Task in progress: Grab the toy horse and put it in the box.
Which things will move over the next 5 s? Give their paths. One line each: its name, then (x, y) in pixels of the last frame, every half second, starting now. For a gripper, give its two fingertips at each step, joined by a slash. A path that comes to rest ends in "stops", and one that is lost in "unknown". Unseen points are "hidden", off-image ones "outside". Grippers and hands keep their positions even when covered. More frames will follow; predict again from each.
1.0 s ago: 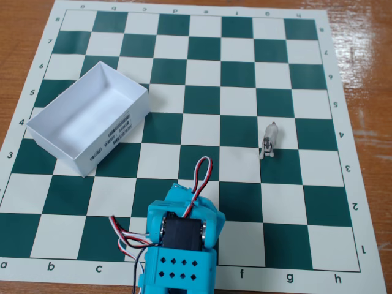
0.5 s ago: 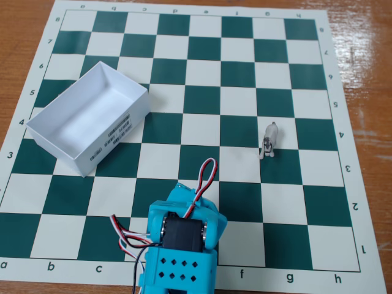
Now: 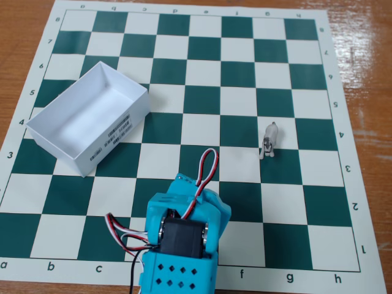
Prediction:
gripper: outside outside (199, 256)/(204, 247) (239, 204)/(250, 179) (240, 206)/(250, 185) (246, 193)/(254, 175) (243, 191)/(250, 175) (249, 187)/(251, 183) (241, 185)/(243, 180) (191, 147)/(192, 141) (120, 110)/(118, 104)

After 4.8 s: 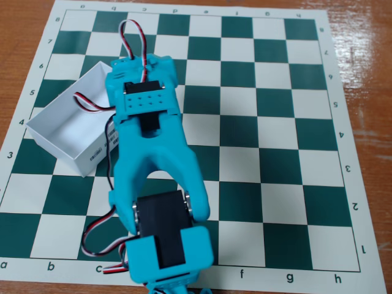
gripper: (147, 121)/(146, 115) (98, 105)/(96, 100) (98, 107)/(96, 101) (102, 101)/(97, 85) (134, 138)/(134, 138) (181, 197)/(181, 197) (186, 260)/(186, 260) outside outside stops

